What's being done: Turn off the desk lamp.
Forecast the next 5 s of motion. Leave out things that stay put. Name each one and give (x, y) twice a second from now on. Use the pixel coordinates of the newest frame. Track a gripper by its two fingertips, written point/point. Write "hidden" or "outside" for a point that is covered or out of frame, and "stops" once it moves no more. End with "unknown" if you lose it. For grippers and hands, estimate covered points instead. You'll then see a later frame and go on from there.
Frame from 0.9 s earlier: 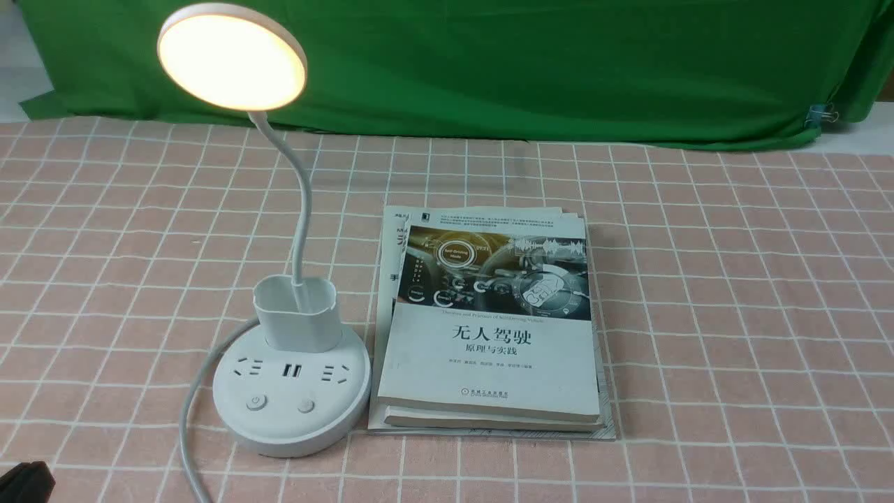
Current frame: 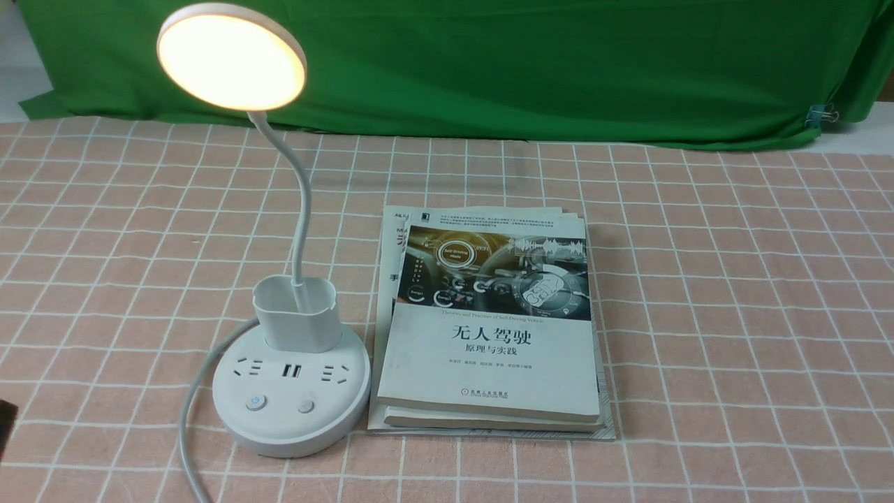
robot's left gripper: outside (60, 377)/(60, 377) (236, 383)/(237, 383) (317, 366)/(317, 366) (323, 369)/(324, 369) (317, 359)/(317, 359) (312, 377)/(313, 378) (316, 378)/(316, 378) (301, 350)/(302, 350) (213, 383)/(214, 383) (169, 372)/(169, 372)

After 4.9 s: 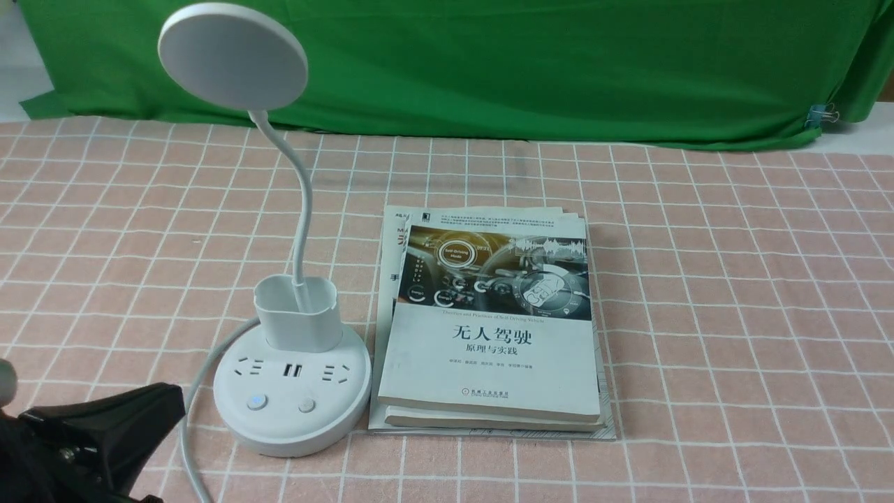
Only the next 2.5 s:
robot's left gripper: (173, 375)/(174, 375) (33, 376)/(33, 376) (26, 454)/(27, 454) (38, 455)/(38, 455) stops

